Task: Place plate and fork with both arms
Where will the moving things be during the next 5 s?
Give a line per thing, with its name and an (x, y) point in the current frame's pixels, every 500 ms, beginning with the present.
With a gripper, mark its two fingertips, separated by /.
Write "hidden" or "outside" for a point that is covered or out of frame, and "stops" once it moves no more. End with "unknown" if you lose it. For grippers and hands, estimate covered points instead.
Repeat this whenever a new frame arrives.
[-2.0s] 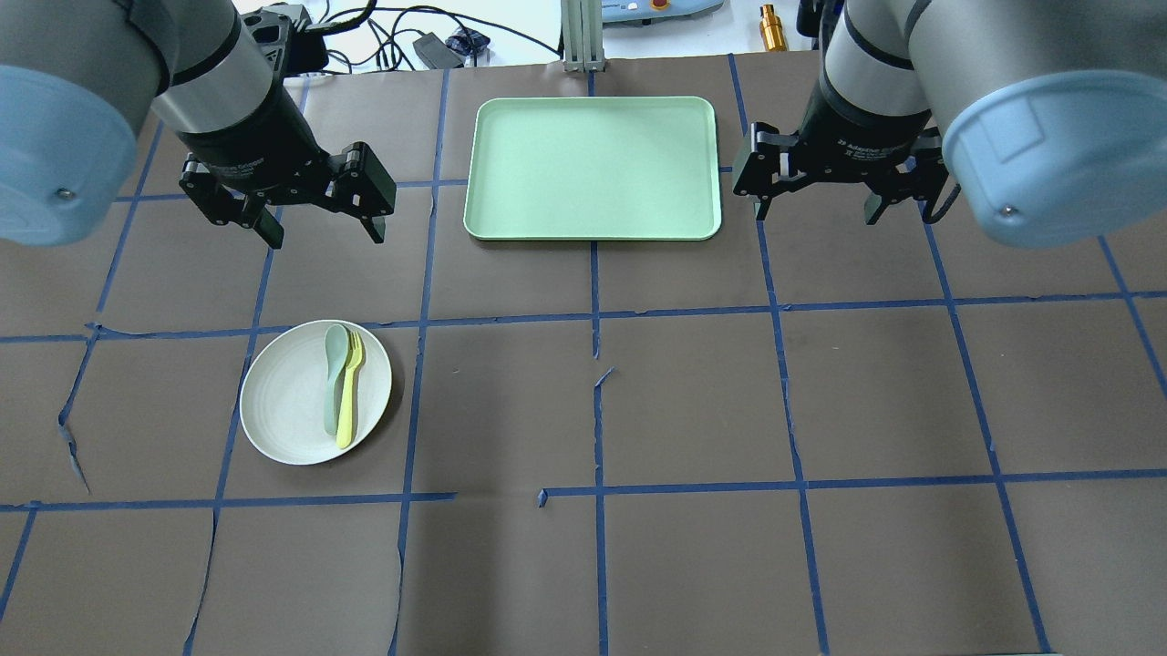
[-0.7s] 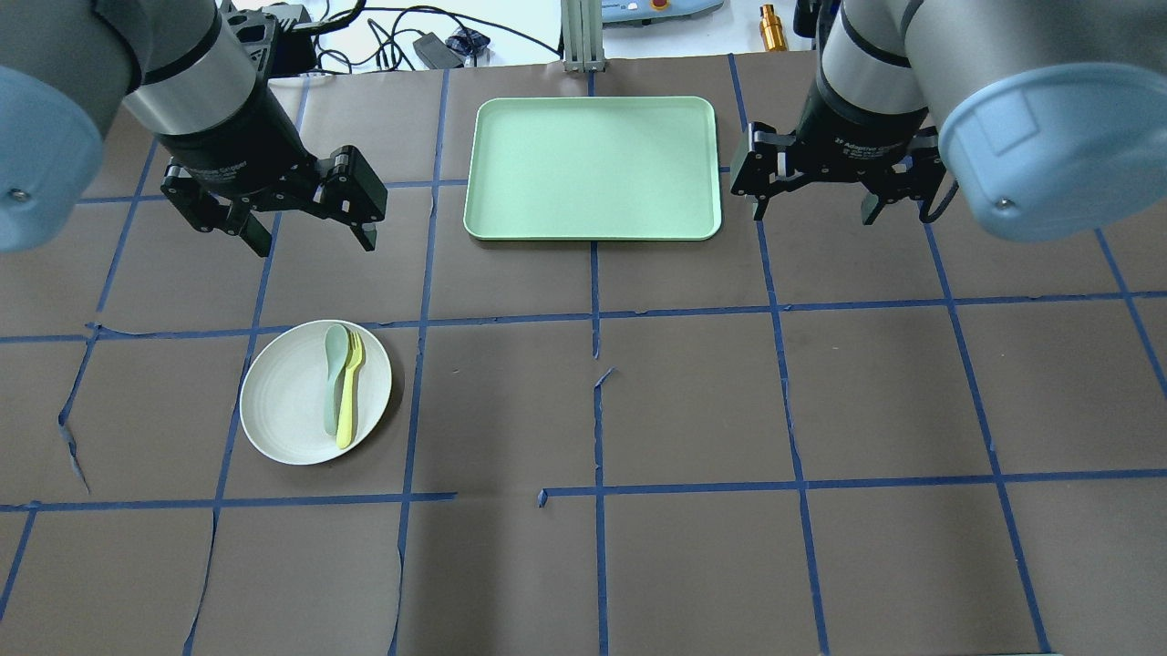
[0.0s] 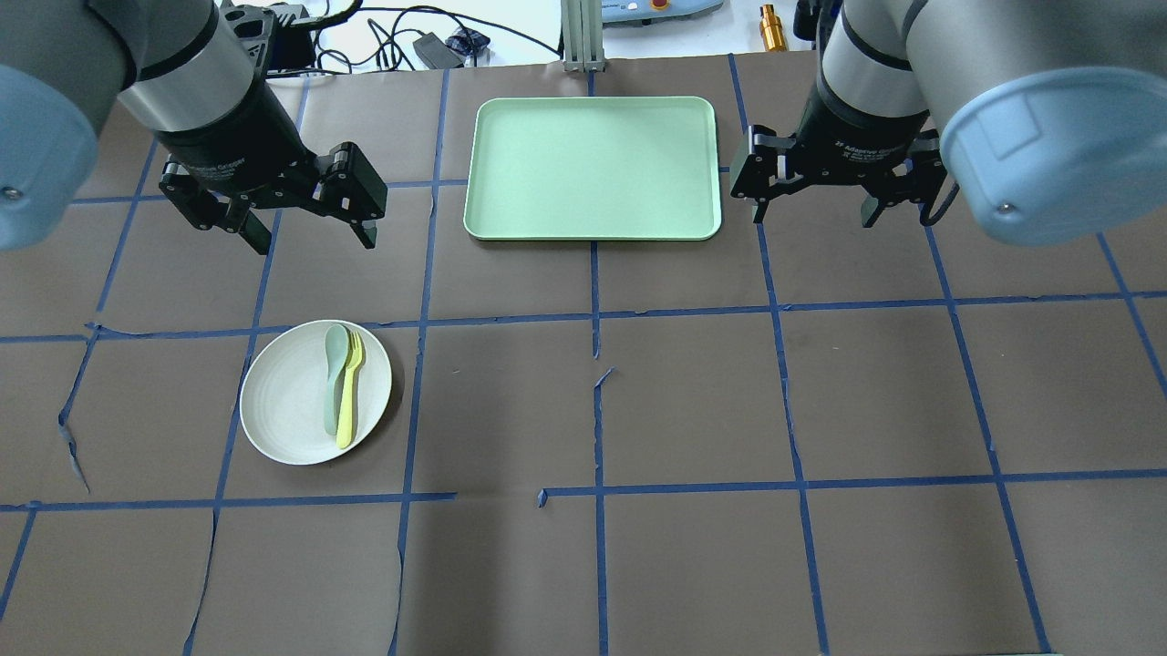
white round plate: (315, 392) (315, 392) (315, 392) (315, 392) (315, 392) (319, 392) (330, 368) (372, 301) (436, 231) (519, 180) (583, 152)
yellow plastic fork: (350, 388) (350, 388) (350, 388) (350, 388) (350, 388) (352, 388) (365, 366) (404, 297) (465, 228) (546, 181) (606, 154)
pale green spoon: (334, 374) (334, 374) (334, 374) (334, 374) (334, 374) (335, 374) (346, 350) (384, 285) (446, 217) (528, 169) (590, 143)
robot's left gripper: (272, 247)/(368, 240) (277, 255)/(371, 248) (244, 306)/(323, 300) (225, 373)/(288, 370) (232, 396)/(288, 393) (251, 396)/(273, 395) (263, 375)/(273, 374) (305, 317)/(307, 315) (374, 238)/(376, 237) (459, 183)/(461, 182) (522, 162)/(524, 161)

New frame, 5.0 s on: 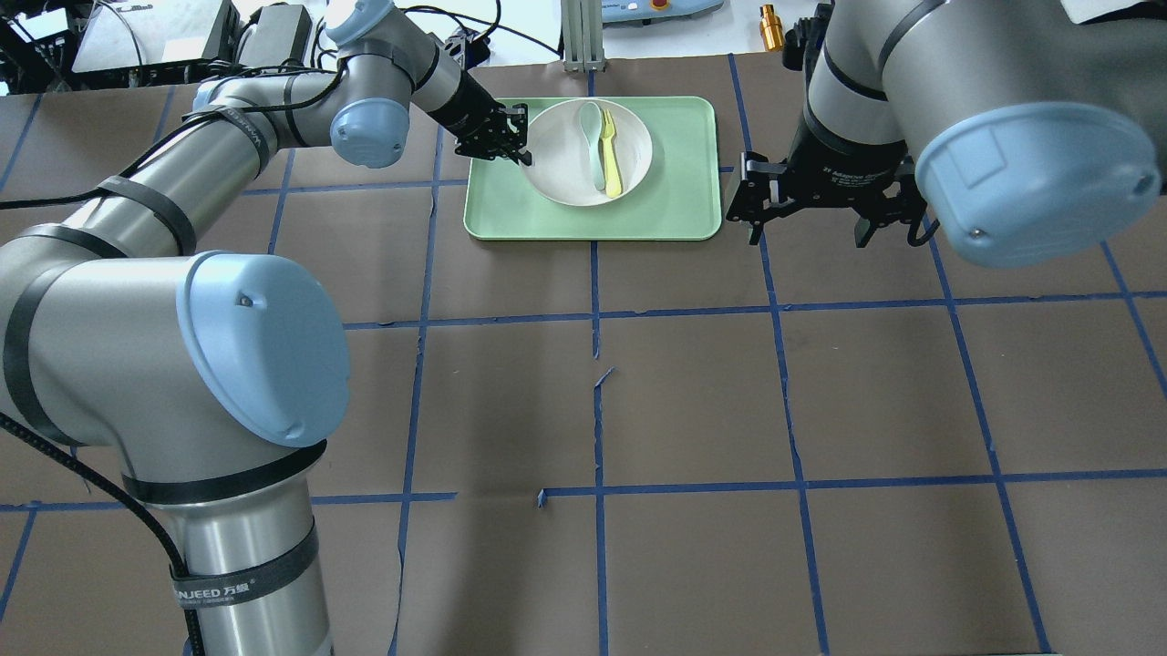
robot's left gripper: (523, 162)/(526, 161) (535, 167)/(537, 166) (497, 162)/(532, 149) (386, 192)/(447, 179) (299, 250)/(381, 241) (263, 256)/(358, 247) (264, 259)/(359, 250) (268, 261)/(362, 252) (272, 267)/(365, 258) stops
robot's right gripper: (759, 236)/(857, 239) (759, 235)/(857, 238) (760, 232)/(858, 236) (761, 232)/(858, 235) (760, 232)/(858, 235) (759, 231)/(857, 234) (718, 179)/(807, 177) (632, 149)/(703, 146) (610, 155)/(670, 154) (614, 164)/(654, 164) (618, 172)/(644, 172)

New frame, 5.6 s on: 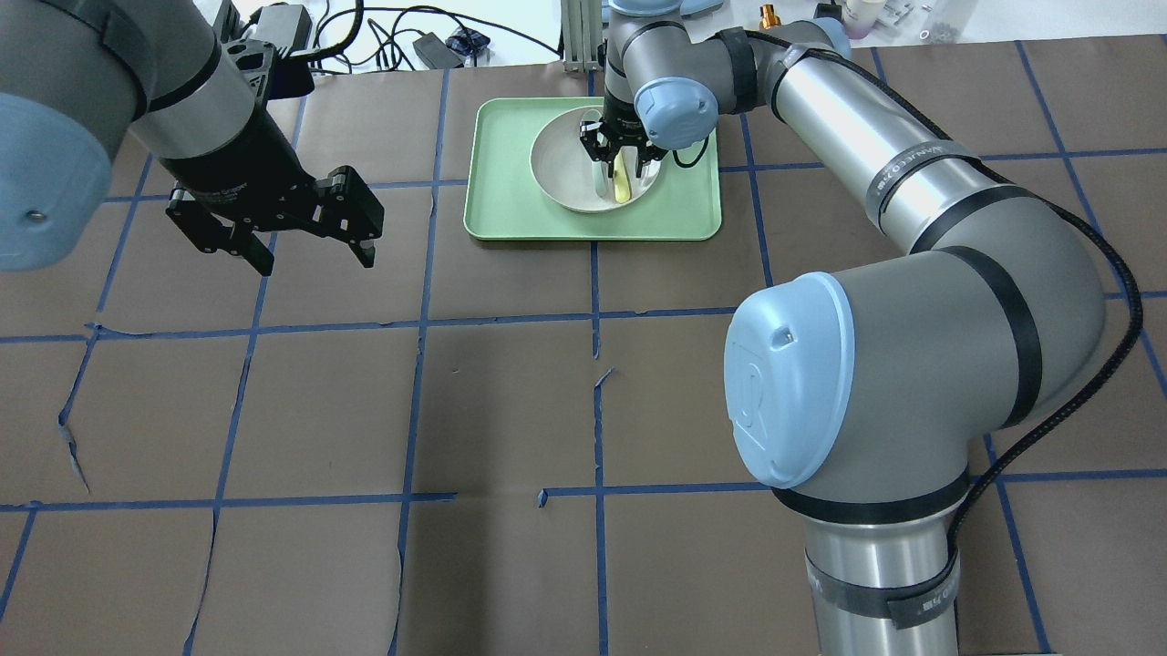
yellow plastic fork: (620, 160) (623, 160) (625, 160) (623, 159) (620, 160) (621, 160) (621, 159) (632, 148) (655, 137) (678, 159) (669, 171)
pale green spoon: (602, 149) (601, 149) (600, 149) (600, 149) (600, 149) (590, 149) (578, 149) stops
robot's right gripper: (618, 174)/(643, 174) (623, 176)/(638, 176) (624, 175)/(636, 175) (622, 174)/(622, 174) (618, 175)/(625, 175) (613, 177)/(634, 178) (616, 182)/(633, 183) (625, 174)/(631, 174) (654, 153)/(660, 153) (684, 179)/(690, 179) (673, 181)/(712, 179)

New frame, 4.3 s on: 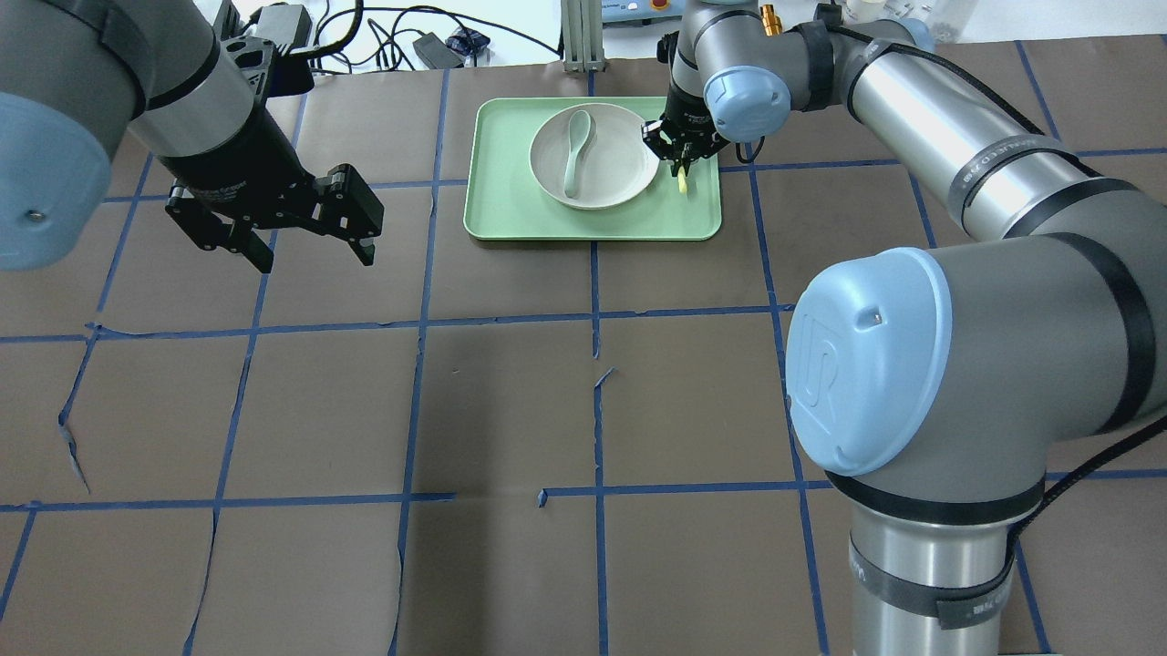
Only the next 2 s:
robot's right gripper: (681, 173)/(687, 173) (678, 184)/(699, 183) (683, 165)/(744, 160) (752, 165)/(829, 162) (811, 218)/(907, 214)

